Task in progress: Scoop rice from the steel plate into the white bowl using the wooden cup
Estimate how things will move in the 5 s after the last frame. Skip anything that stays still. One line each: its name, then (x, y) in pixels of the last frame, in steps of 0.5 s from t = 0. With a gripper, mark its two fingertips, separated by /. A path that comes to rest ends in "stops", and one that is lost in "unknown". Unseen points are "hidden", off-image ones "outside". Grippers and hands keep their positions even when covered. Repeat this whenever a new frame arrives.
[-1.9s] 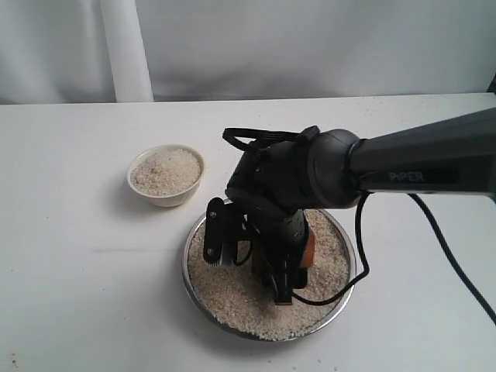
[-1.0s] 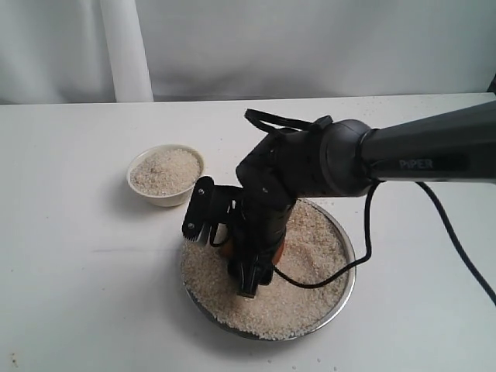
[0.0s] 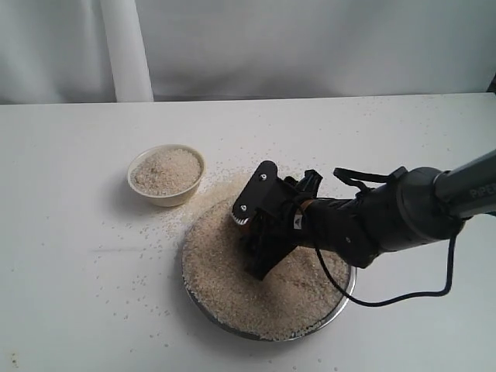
wooden cup: (259, 230) (265, 210) (247, 166) (202, 152) (181, 146) hidden hidden (185, 123) (188, 114) (188, 108) (186, 114)
robot's right gripper: (252, 247)/(275, 207) (256, 228)/(282, 186) (227, 185)/(257, 144) (169, 164)/(191, 121) (190, 163)/(200, 118) (194, 156)/(198, 110) (205, 151)/(205, 104) (198, 144)/(191, 95) (203, 134)/(192, 86) (202, 129)/(187, 81) (204, 140)/(184, 97)

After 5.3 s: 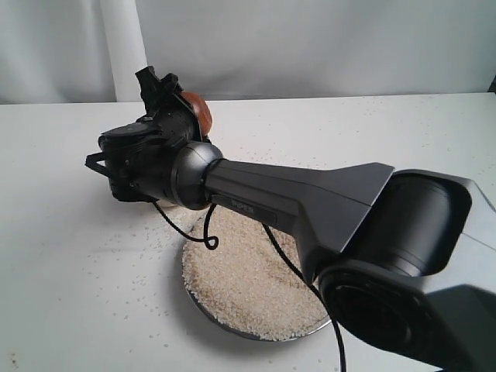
wooden cup: (185, 117) (191, 114) (189, 109) (173, 117) (242, 156) (322, 163) (398, 161) (406, 175) (396, 193) (391, 204) (390, 205)
robot's right gripper: (201, 132)/(178, 90) (207, 128)/(180, 89) (213, 124)/(183, 87) (193, 143)/(183, 92) (231, 187)/(242, 139) (311, 172)/(341, 142) (365, 174)/(399, 155) (366, 231)/(397, 219) (366, 225)/(395, 207) (362, 221)/(391, 205) (361, 222)/(390, 207)

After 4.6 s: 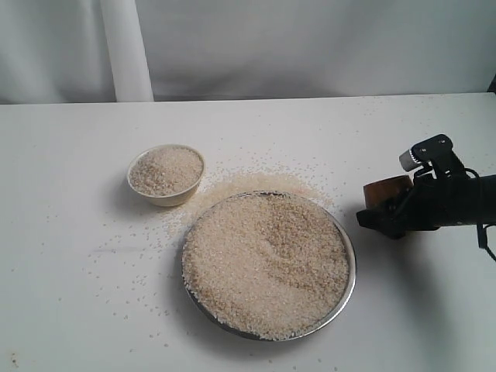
wooden cup: (391, 204) (390, 205) (397, 212) (407, 221) (415, 230) stops
robot's right gripper: (362, 221)/(390, 205) (361, 224)/(390, 208) (364, 211)/(397, 195) (368, 191)/(403, 179) (395, 95)/(396, 94) outside outside outside outside outside outside

